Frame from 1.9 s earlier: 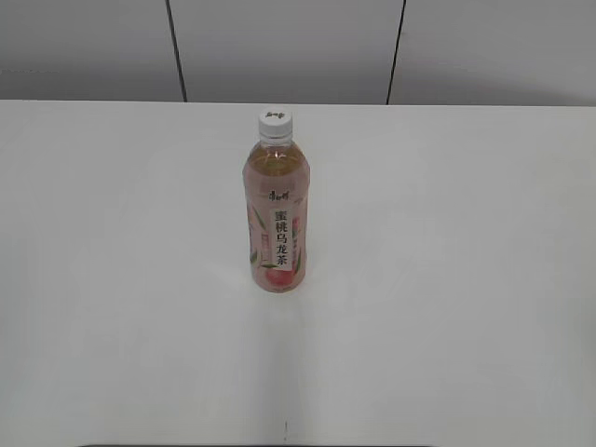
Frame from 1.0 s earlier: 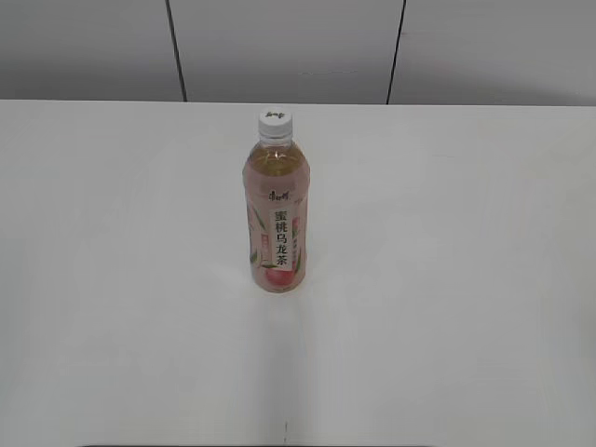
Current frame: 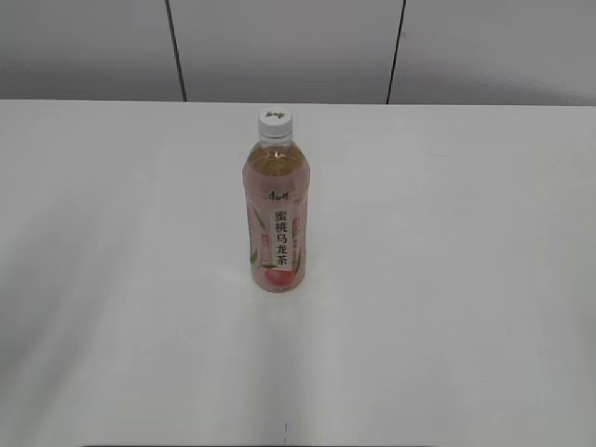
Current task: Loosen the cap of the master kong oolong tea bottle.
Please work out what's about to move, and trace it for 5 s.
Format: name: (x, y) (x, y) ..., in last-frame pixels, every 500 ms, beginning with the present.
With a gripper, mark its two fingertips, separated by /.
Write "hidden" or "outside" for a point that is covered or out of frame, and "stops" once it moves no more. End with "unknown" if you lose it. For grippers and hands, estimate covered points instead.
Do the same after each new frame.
white bottle cap: (276, 122) (276, 122) (276, 122) (276, 122) (276, 122) (276, 122) (276, 122) (276, 122) (275, 121) (278, 124) (293, 139)
robot's left gripper: outside outside outside (12, 183)/(49, 199) (145, 221)/(183, 248) (217, 237)/(248, 268) (246, 182)/(281, 213) (267, 174)/(301, 205) (282, 175)/(310, 200) (289, 180)/(312, 203) (284, 187)/(304, 217)

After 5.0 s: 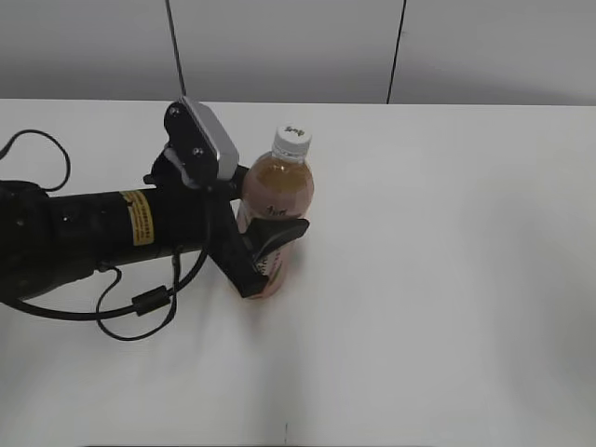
peach oolong tea bottle: (273, 215) (273, 218) (274, 219) (274, 220) (275, 219) (274, 216) (273, 215) (273, 216) (273, 217) (268, 218) (261, 217)
white bottle cap: (292, 139) (297, 146) (299, 149) (301, 149) (304, 150) stops
robot's left gripper: (285, 187)/(306, 217) (286, 192)/(305, 223) (288, 193)/(306, 226) (289, 195)/(307, 228) (289, 195)/(307, 229) (287, 190)/(304, 223) (287, 190)/(304, 224) (287, 191)/(304, 224) (288, 191)/(304, 225) (287, 192)/(304, 226) (282, 190)/(300, 222)
robot's right gripper: outside (484, 142)/(529, 155) (348, 118)/(402, 149) (305, 119)/(355, 151) (298, 127)/(344, 157) (283, 137)/(327, 166) (285, 130)/(319, 153) (293, 137)/(321, 154) (294, 142)/(322, 156) (303, 149)/(323, 143) (304, 146)/(306, 125)

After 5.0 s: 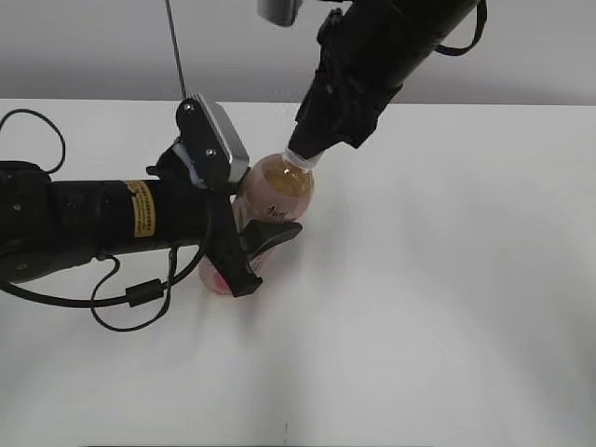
peach oolong tea bottle: (261, 217) (262, 216) (264, 214) (277, 205) (283, 208) (284, 202) (275, 194) (271, 197) (272, 203) (270, 206) (268, 207)
white bottle cap: (306, 148) (305, 143) (304, 140) (298, 129) (339, 97) (401, 140) (453, 217) (465, 249) (459, 259) (456, 264) (455, 264)
robot's left gripper: (283, 190)/(300, 223) (283, 189)/(301, 221) (285, 184)/(303, 217) (292, 175)/(311, 207) (299, 177)/(317, 212) (298, 178)/(316, 211) (283, 150)/(308, 172) (279, 170)/(304, 190) (280, 171)/(305, 192) (252, 167)/(287, 191) (215, 202)/(250, 227)
robot's right gripper: (304, 146)/(307, 125) (310, 154)/(292, 130) (314, 152)/(287, 138) (309, 135)/(280, 121) (338, 102)/(311, 82) (391, 125)/(389, 102) (455, 236)/(469, 226) (445, 262)/(460, 255) (433, 272)/(469, 259) (433, 264)/(470, 252) (442, 224)/(483, 213)

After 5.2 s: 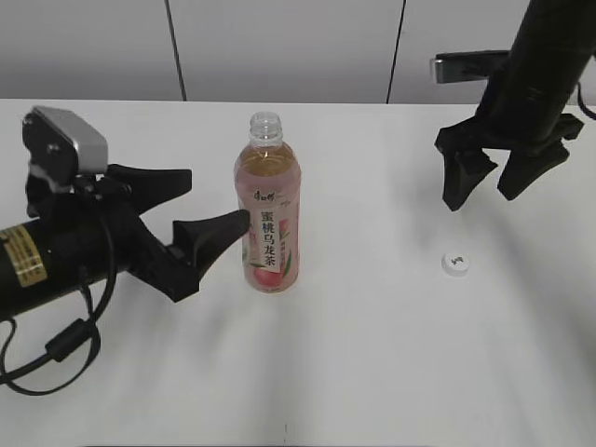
robot's left gripper: (201, 183)/(239, 210) (122, 141)/(167, 166) (22, 84)/(68, 108) (26, 93)/(72, 124) (27, 96)/(73, 129) outside/(39, 129) outside outside outside stops
robot's right gripper: (454, 209)/(500, 200) (542, 271)/outside outside outside stops

